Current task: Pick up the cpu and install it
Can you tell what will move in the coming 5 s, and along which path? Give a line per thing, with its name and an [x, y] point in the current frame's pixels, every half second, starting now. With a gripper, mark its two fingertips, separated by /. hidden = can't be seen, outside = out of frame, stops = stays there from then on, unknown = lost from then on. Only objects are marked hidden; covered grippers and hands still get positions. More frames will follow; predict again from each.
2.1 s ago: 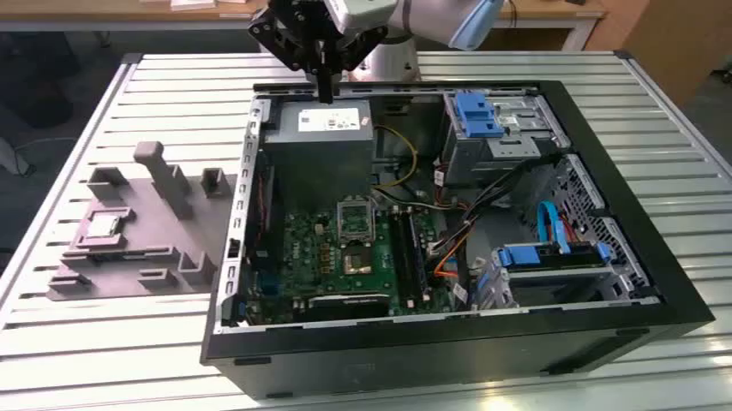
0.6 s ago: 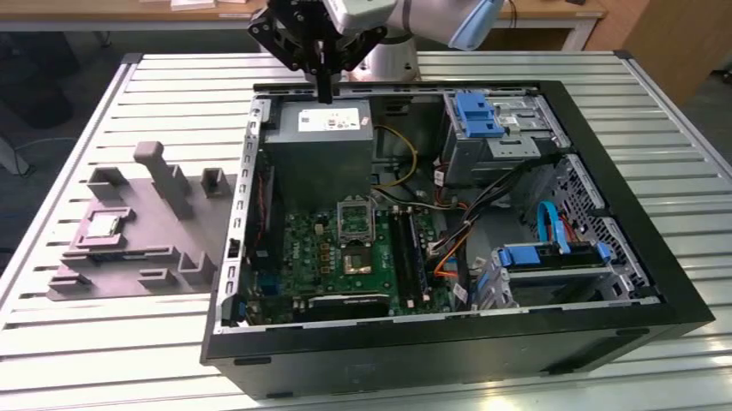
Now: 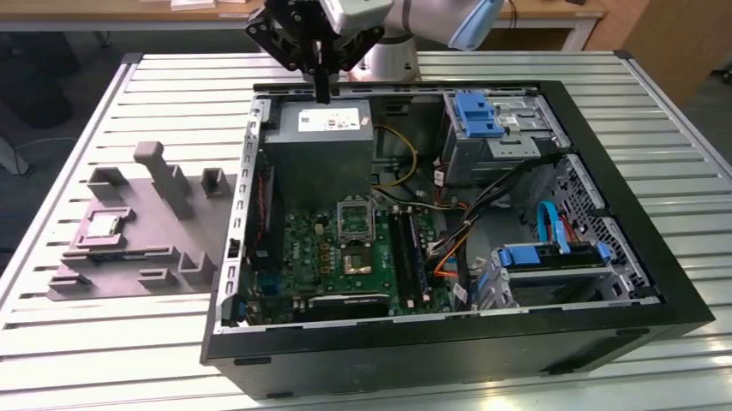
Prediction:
gripper: [325, 102]/[325, 102] [322, 102]/[322, 102] [321, 102]/[320, 102] [320, 102]/[319, 102] [317, 103]/[316, 103] [316, 103]/[316, 103] [315, 103]/[315, 103] [314, 103]/[314, 103] stops

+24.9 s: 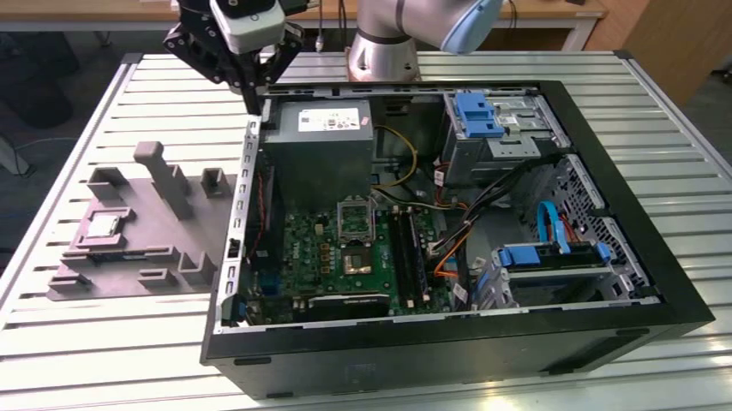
gripper: [259, 114]/[258, 114] [256, 114]/[256, 114] [256, 114]/[255, 114] [255, 114]/[254, 114] [253, 114]/[252, 114] [250, 115]/[250, 115] [247, 115]/[246, 115] [244, 115]/[244, 115] [241, 116]/[241, 116] stops

